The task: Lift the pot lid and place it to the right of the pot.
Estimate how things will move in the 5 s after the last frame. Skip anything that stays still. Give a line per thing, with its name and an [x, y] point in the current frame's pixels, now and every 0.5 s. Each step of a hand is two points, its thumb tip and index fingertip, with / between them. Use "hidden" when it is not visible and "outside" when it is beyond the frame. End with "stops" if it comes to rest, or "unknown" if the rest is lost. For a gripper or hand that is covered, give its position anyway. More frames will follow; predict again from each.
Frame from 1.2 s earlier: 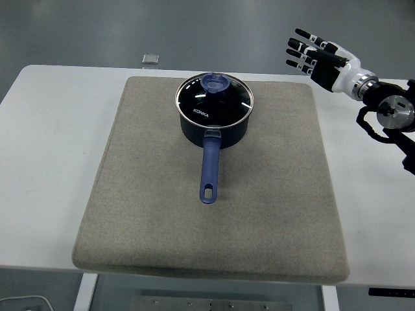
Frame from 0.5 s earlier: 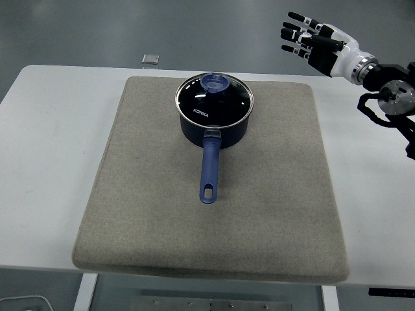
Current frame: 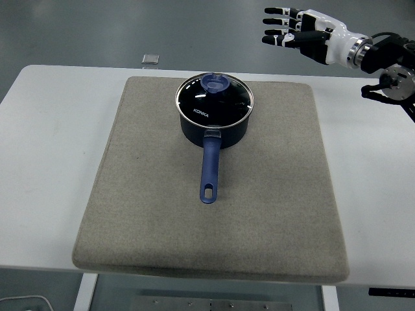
glass pot lid with blue knob: [215, 100] [215, 100] [215, 100] [215, 100] [215, 100] [215, 100] [214, 99] [213, 96] [230, 86] [273, 78] [301, 96]
black and white robot hand: [263, 40]/[265, 10] [239, 59]/[230, 21] [219, 78]/[200, 40] [217, 90]/[194, 56] [220, 99]/[197, 68] [220, 99]/[199, 74] [220, 98]/[200, 76] [218, 94]/[198, 72] [235, 82]/[217, 62] [278, 74]/[264, 55] [307, 93]/[295, 73]

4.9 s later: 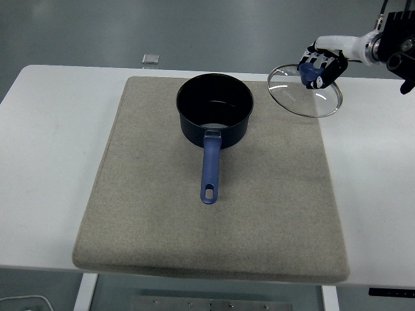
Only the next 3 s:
glass pot lid with blue knob: [305, 90] [291, 112] [286, 120] stops
black and white robot hand: [310, 87]/[298, 68] [297, 109]/[286, 89] [298, 107]/[285, 76] [280, 83]/[279, 53] [283, 68]/[279, 45] [301, 52]/[282, 35] [302, 52]/[281, 36]

